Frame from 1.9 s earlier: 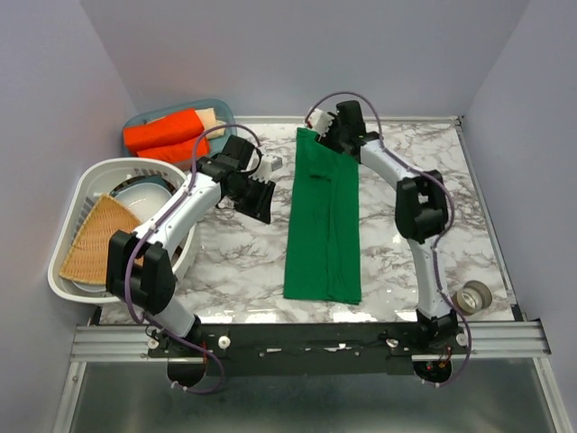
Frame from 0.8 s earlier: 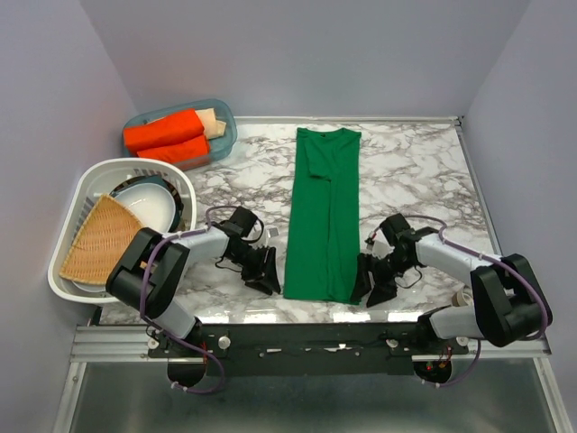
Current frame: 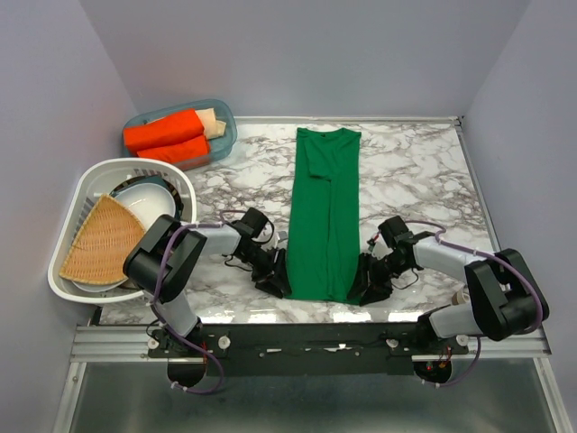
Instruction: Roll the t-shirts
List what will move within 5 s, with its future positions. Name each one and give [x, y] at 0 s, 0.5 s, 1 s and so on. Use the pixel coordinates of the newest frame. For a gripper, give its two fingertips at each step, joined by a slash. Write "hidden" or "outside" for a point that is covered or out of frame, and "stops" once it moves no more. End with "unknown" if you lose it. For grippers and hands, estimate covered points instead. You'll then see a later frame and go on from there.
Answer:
green t-shirt: [325, 217] [325, 217] [325, 217] [325, 214] [325, 208] [325, 203] [325, 200] stops
robot's left gripper: [283, 296]/[292, 293] [286, 297]/[291, 294] [289, 296]/[289, 296] [291, 282]/[291, 282] [289, 276]/[289, 276] [292, 256]/[292, 256] [287, 251]/[287, 251] [284, 243]/[288, 243] [284, 225]/[289, 227] [289, 238]/[292, 242] [290, 223]/[294, 226]
robot's right gripper: [349, 296]/[360, 302] [354, 298]/[364, 303] [357, 300]/[357, 301] [356, 288]/[356, 288] [359, 280]/[359, 280] [362, 270]/[362, 270] [357, 257]/[357, 257] [354, 252]/[357, 253] [360, 216]/[368, 212] [351, 241]/[355, 234] [345, 232]/[349, 226]

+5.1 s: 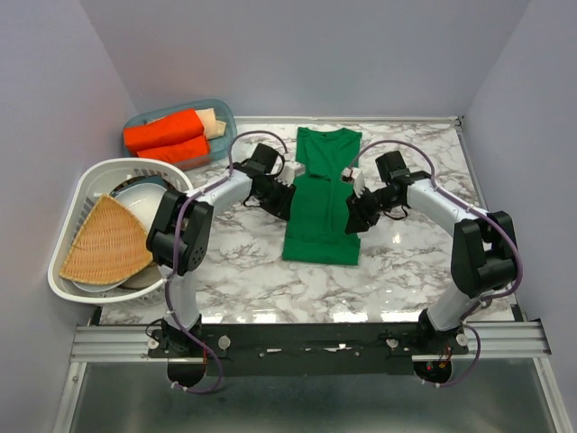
robot's left gripper: [284, 215]/[289, 218] [286, 240]/[289, 260] [293, 247]/[291, 266] [295, 254]/[294, 257] [299, 255]/[299, 255] [299, 253]/[299, 253] [297, 256]/[297, 256] [297, 256]/[297, 256] [294, 255]/[294, 255] [286, 247]/[290, 262] [295, 251]/[298, 269]
robot's right gripper: [345, 232]/[349, 225] [352, 234]/[358, 224] [360, 240]/[367, 228] [368, 242]/[376, 227] [356, 272]/[358, 250] [339, 279]/[338, 255] [333, 267]/[333, 247] [332, 268]/[332, 246] [333, 261]/[333, 256] [334, 258]/[334, 258] [336, 262]/[336, 262]

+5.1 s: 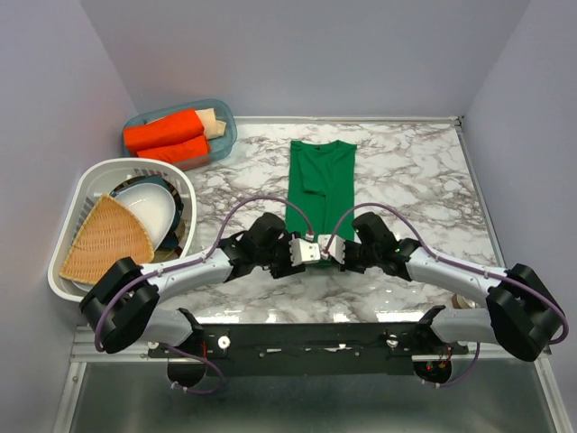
robot's left gripper: [296, 252]/[298, 269] [297, 263]/[297, 263] [296, 256]/[296, 256] [294, 245]/[294, 245] [291, 236]/[291, 236] [279, 228]/[282, 235] [296, 241]/[296, 261] [298, 239]/[296, 259] [302, 244]/[300, 253] [300, 250]/[299, 252] [299, 253]/[298, 255]
robot's right gripper: [336, 263]/[336, 263] [344, 268]/[344, 268] [346, 260]/[346, 260] [344, 251]/[344, 251] [340, 240]/[340, 240] [340, 239]/[339, 239] [340, 239]/[339, 239] [340, 239]/[340, 239] [342, 238]/[342, 235] [367, 242]/[369, 223] [341, 262]/[338, 238]

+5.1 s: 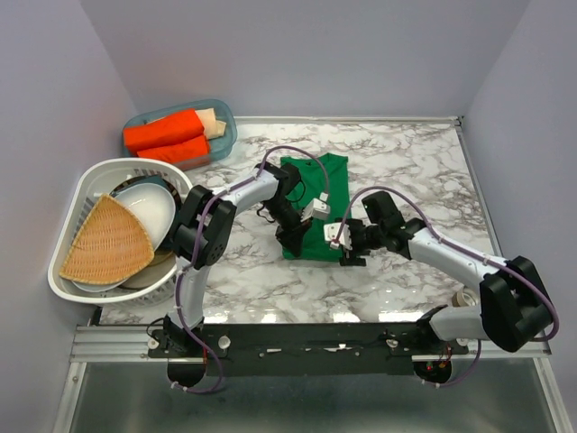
robot's left gripper: [299, 254]/[299, 256] [302, 247]/[301, 249] [290, 249]/[291, 265] [296, 235]/[305, 258] [297, 237]/[307, 257] [300, 249]/[303, 256] [304, 247]/[304, 247] [302, 238]/[302, 238] [292, 226]/[296, 228] [281, 171]/[295, 194] [309, 229]/[309, 250]
robot's right gripper: [339, 261]/[336, 235] [336, 263]/[333, 239] [334, 243]/[334, 242] [334, 249]/[334, 248] [335, 250]/[336, 249] [337, 254]/[337, 253] [340, 250]/[340, 249] [341, 244]/[340, 243] [337, 234]/[337, 234] [337, 230]/[337, 229] [337, 230]/[337, 229]

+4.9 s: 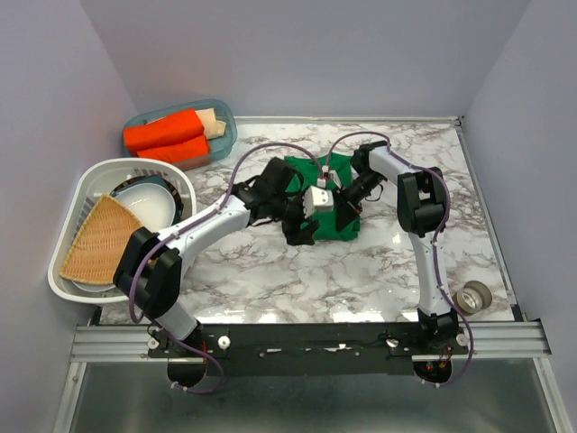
green t-shirt: [320, 198] [320, 198] [320, 198] [316, 198] [314, 208] [312, 216] [309, 214] [310, 216] [316, 219] [322, 223] [325, 227]
robot's left gripper: [311, 221]/[314, 242] [300, 231]/[298, 252] [299, 230]/[297, 245] [296, 242]/[296, 242] [298, 245]/[298, 245] [299, 250]/[299, 250] [295, 245]/[294, 247] [288, 231]/[292, 254] [299, 236]/[304, 260] [300, 244]/[304, 259] [307, 251]/[307, 251]
robot's right gripper: [337, 230]/[337, 229] [337, 230]/[337, 229] [337, 230]/[337, 229] [347, 227]/[350, 220] [351, 261]/[348, 230] [337, 259]/[334, 229] [329, 242]/[328, 236] [331, 240]/[331, 240] [333, 246]/[333, 246] [336, 253]/[336, 253] [341, 257]/[341, 257]

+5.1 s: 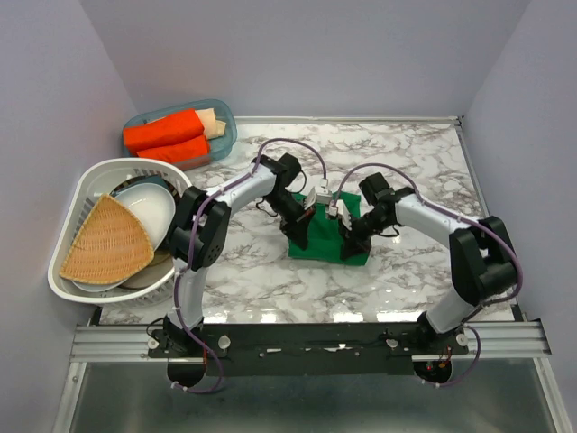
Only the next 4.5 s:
green t-shirt: [325, 227] [325, 226] [323, 222] [322, 220] [322, 220] [322, 220] [322, 218] [319, 220] [312, 234] [311, 239]
robot's left gripper: [306, 248]/[306, 248] [303, 238]/[303, 238] [284, 225]/[289, 235] [300, 194]/[315, 214] [298, 234]/[299, 258] [303, 232]/[301, 256] [303, 234]/[301, 249] [301, 241]/[300, 248] [299, 256]/[299, 261] [299, 261]/[299, 266]
robot's right gripper: [341, 255]/[341, 254] [339, 250]/[339, 249] [336, 241]/[336, 241] [335, 240]/[335, 239] [335, 240]/[335, 239] [335, 240]/[335, 239] [334, 240]/[335, 239] [359, 225]/[365, 214] [349, 265]/[347, 234] [339, 273]/[333, 243]

